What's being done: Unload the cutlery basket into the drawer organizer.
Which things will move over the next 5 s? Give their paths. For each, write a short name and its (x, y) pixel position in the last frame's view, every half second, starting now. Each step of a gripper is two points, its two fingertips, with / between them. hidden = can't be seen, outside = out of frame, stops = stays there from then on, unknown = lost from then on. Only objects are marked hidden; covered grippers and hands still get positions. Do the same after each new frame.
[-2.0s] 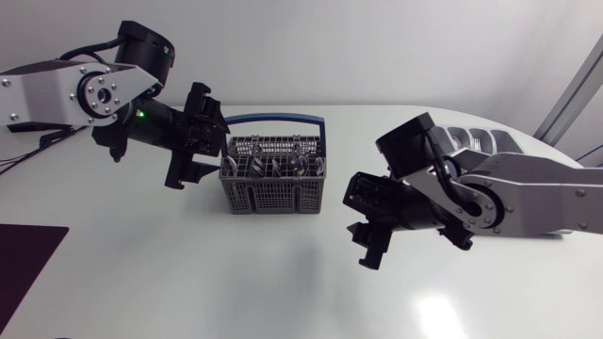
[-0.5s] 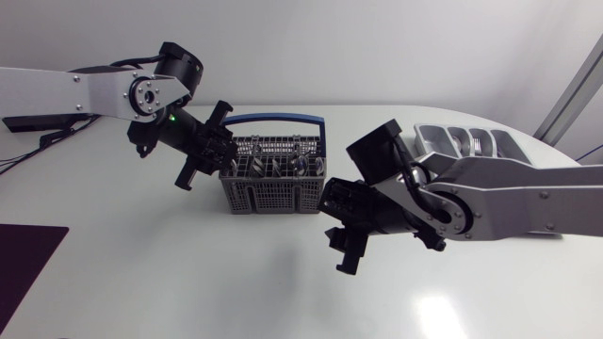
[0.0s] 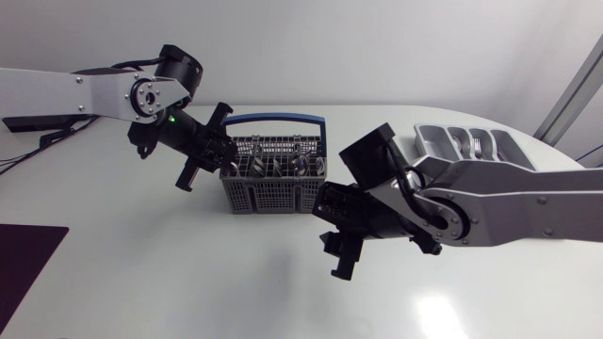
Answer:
white plastic spoon: (237, 175) (236, 171) (233, 160) (226, 152) (211, 149) (219, 164) (266, 204) (305, 225) (330, 238) (332, 238) (334, 241)
robot's left gripper: (242, 153)/(225, 184) (241, 148)/(224, 180) (237, 139)/(220, 172) (229, 127)/(211, 164) (211, 122)/(194, 162) (205, 142)/(200, 188) (240, 182)/(254, 226) (276, 223)/(301, 250) (295, 226)/(325, 243) (296, 227)/(325, 244) (298, 217)/(327, 231)
robot's right gripper: (322, 240)/(329, 217) (321, 240)/(328, 217) (320, 238)/(328, 215) (319, 240)/(327, 216) (315, 241)/(324, 216) (324, 242)/(334, 217) (332, 248)/(343, 222) (329, 252)/(341, 226) (322, 246)/(331, 226) (324, 237)/(326, 233) (325, 239)/(326, 238)

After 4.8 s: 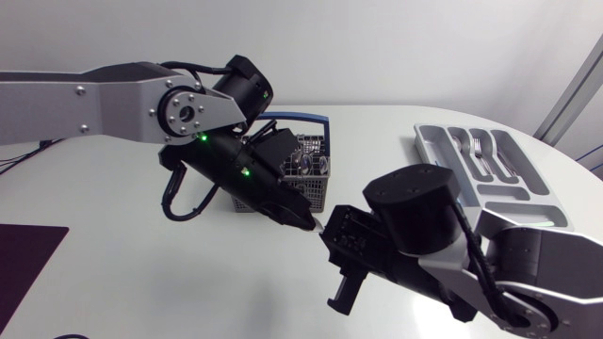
white plastic spoon: (333, 239) (337, 245) (403, 224) (450, 221) (496, 217) (516, 218) (520, 219) stops
robot's left gripper: (297, 228)/(326, 244) (287, 167)/(317, 173) (244, 137)/(270, 151) (233, 152)/(254, 171) (242, 153)/(262, 176) (236, 153)/(247, 183) (236, 160)/(240, 193) (241, 154)/(243, 182) (252, 157)/(252, 175) (256, 157)/(255, 169) (256, 165)/(254, 177)
robot's right gripper: (323, 236)/(325, 232) (333, 247)/(333, 246) (395, 228)/(395, 227) (453, 230)/(453, 230) (497, 221)/(497, 221) (515, 221)/(515, 220) (516, 222)/(519, 210) (469, 218)/(473, 201) (414, 210)/(420, 193) (385, 216)/(390, 198) (364, 218)/(369, 201)

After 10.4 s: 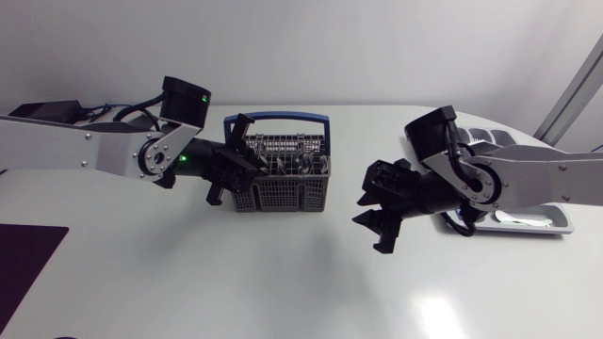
metal teaspoon: (266, 175) (265, 172) (262, 163) (263, 167) (266, 181) (269, 195) (324, 210) (343, 213) (353, 212) (359, 211) (358, 210)
robot's left gripper: (266, 166)/(262, 176) (264, 161)/(259, 171) (261, 146)/(256, 158) (253, 137)/(249, 149) (230, 128)/(228, 142) (253, 180)/(257, 195) (298, 194)/(306, 207) (323, 203)/(333, 213) (322, 192)/(333, 199) stops
robot's right gripper: (354, 223)/(360, 206) (353, 223)/(359, 206) (355, 223)/(361, 205) (356, 223)/(362, 205) (357, 226)/(364, 206) (364, 227)/(374, 205) (358, 240)/(372, 214) (355, 224)/(371, 199) (356, 217)/(373, 192) (347, 215)/(364, 190) (344, 218)/(358, 197)

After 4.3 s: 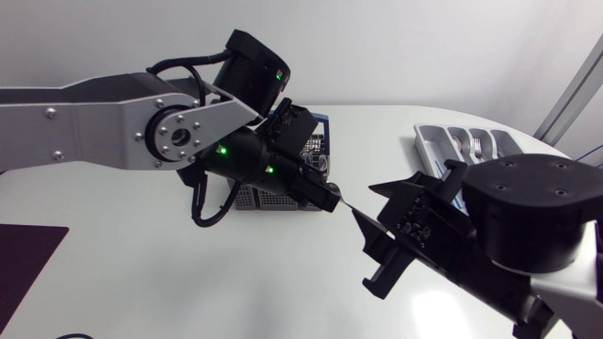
metal teaspoon: (359, 212) (359, 211) (358, 210) (358, 209) (357, 211) (352, 220) (391, 222) (445, 217) (487, 215) (510, 213) (518, 220)
robot's left gripper: (322, 197)/(332, 204) (322, 196)/(332, 202) (323, 196)/(333, 202) (323, 197)/(334, 203) (323, 198)/(334, 204) (321, 170)/(332, 173) (276, 126)/(285, 127) (253, 144)/(261, 149) (241, 154)/(248, 161) (229, 156)/(235, 163) (228, 163)/(235, 170)
robot's right gripper: (354, 214)/(372, 189) (345, 219)/(360, 196) (345, 215)/(355, 199) (347, 210)/(353, 200) (350, 206)/(351, 204) (347, 216)/(347, 216) (382, 227)/(382, 227) (439, 220)/(439, 219) (487, 214)/(487, 214) (512, 215)/(512, 215) (517, 218)/(518, 209)

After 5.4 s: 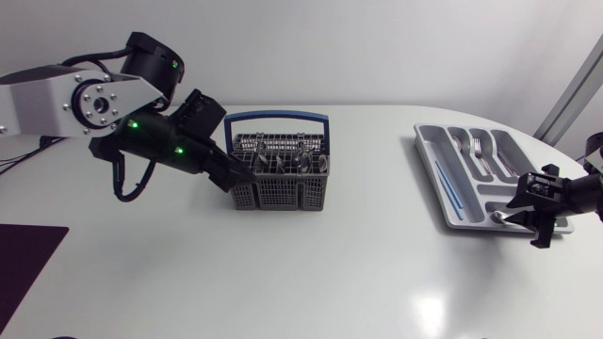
robot's left gripper: (242, 178)/(250, 183) (248, 164)/(257, 166) (254, 174)/(264, 176) (254, 159)/(292, 159) (253, 165)/(291, 150) (253, 172)/(288, 152) (256, 177)/(286, 156) (254, 171)/(279, 152) (259, 167)/(274, 156) (259, 166)/(269, 158) (258, 165)/(267, 158)
robot's right gripper: (504, 224)/(506, 210) (474, 229)/(478, 213) (464, 236)/(467, 220) (460, 242)/(462, 225) (451, 245)/(454, 229) (445, 249)/(447, 233) (420, 253)/(423, 236) (404, 260)/(408, 241) (391, 266)/(395, 246) (383, 268)/(386, 248) (380, 268)/(383, 248)

